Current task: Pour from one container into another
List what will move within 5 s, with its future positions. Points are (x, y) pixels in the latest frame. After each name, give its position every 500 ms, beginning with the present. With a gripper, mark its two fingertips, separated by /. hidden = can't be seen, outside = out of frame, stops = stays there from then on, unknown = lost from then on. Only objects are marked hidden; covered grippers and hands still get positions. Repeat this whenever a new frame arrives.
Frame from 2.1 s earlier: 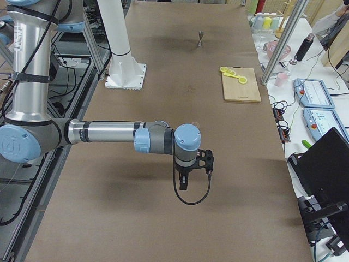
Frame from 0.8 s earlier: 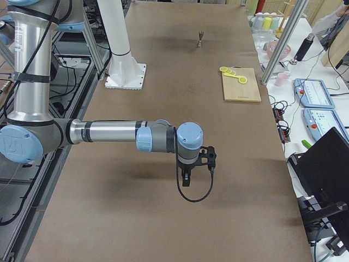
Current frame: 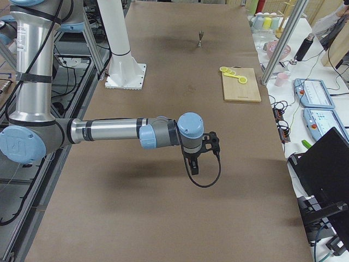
robot's left gripper: outside/(199, 3) outside/(199, 3) outside/(199, 4) outside/(199, 4) outside/(199, 2) outside/(197, 4) (191, 5)/(196, 9) (189, 11)/(194, 14) (186, 20)/(191, 23) (184, 28)/(188, 32) (185, 29)/(188, 34)
robot's right gripper: (190, 152)/(194, 171) (189, 143)/(194, 161) (187, 134)/(194, 150) (175, 132)/(183, 148) (171, 136)/(181, 150) (170, 142)/(183, 154) (180, 144)/(195, 154) (185, 139)/(200, 145) (188, 133)/(203, 137) (189, 134)/(204, 139) (186, 135)/(200, 140)

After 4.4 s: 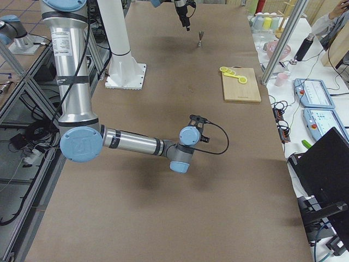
robot's left gripper: (184, 27)/(188, 31) (185, 30)/(188, 34) (187, 28)/(191, 33) (189, 28)/(192, 33) (190, 28)/(194, 33) (190, 30)/(193, 35) (188, 32)/(191, 37) (187, 35)/(190, 40) stops
robot's right gripper: (189, 134)/(204, 138) (186, 136)/(201, 140) (186, 132)/(200, 135) (188, 132)/(203, 135) (189, 131)/(204, 134) (189, 130)/(203, 133) stops

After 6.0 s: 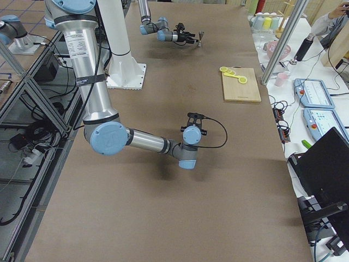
robot's left gripper: (195, 36)/(198, 41) (198, 36)/(201, 41) (199, 34)/(203, 40) (200, 34)/(204, 39) (202, 37)/(205, 42) (203, 37)/(206, 41) (204, 39)/(205, 40) (206, 34)/(206, 35) (209, 36)/(210, 38) (209, 42)/(209, 44) (204, 53)/(203, 54)
robot's right gripper: (188, 129)/(202, 131) (187, 128)/(201, 131) (186, 129)/(200, 131) (186, 129)/(199, 131) (187, 129)/(199, 130) (188, 128)/(198, 130) (189, 128)/(197, 129) (190, 126)/(198, 127) (195, 120)/(203, 121) (201, 113)/(209, 113) (204, 107)/(212, 108)

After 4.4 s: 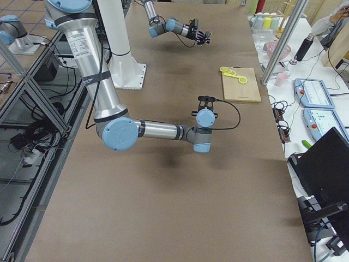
small clear glass cup: hidden hidden hidden hidden hidden hidden (214, 74) (209, 70) (205, 66) (200, 64) (197, 62)
metal jigger: (206, 38) (202, 44) (198, 51) (193, 58) (189, 58) (185, 59) (181, 59) hidden hidden hidden hidden
robot's left gripper: (210, 41)/(210, 43) (205, 51)/(204, 53) (200, 60)/(198, 62) (195, 65)/(193, 66) (192, 63)/(190, 64) (186, 66)/(183, 66) (183, 65)/(181, 66) stops
robot's right gripper: (200, 114)/(208, 114) (204, 108)/(212, 109) (208, 99)/(215, 100) (211, 86)/(219, 87) (212, 77)/(220, 78) (211, 77)/(219, 78) (211, 76)/(218, 76) (208, 72)/(216, 73) (201, 68)/(209, 68) (196, 64)/(203, 65) (194, 64)/(201, 64)

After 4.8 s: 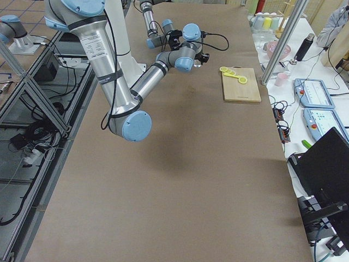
small clear glass cup: (197, 62) (198, 60) (198, 58) (197, 57) (195, 57) (193, 57) (190, 56) (187, 56) (185, 55) (185, 54) (183, 54)
robot's right gripper: (194, 64)/(202, 64) (194, 63)/(202, 63) (195, 61)/(202, 60) (194, 62)/(201, 61) (192, 62)/(199, 61) (190, 60)/(197, 59) (187, 60)/(194, 59) (183, 60)/(190, 59) (181, 59)/(189, 59) stops

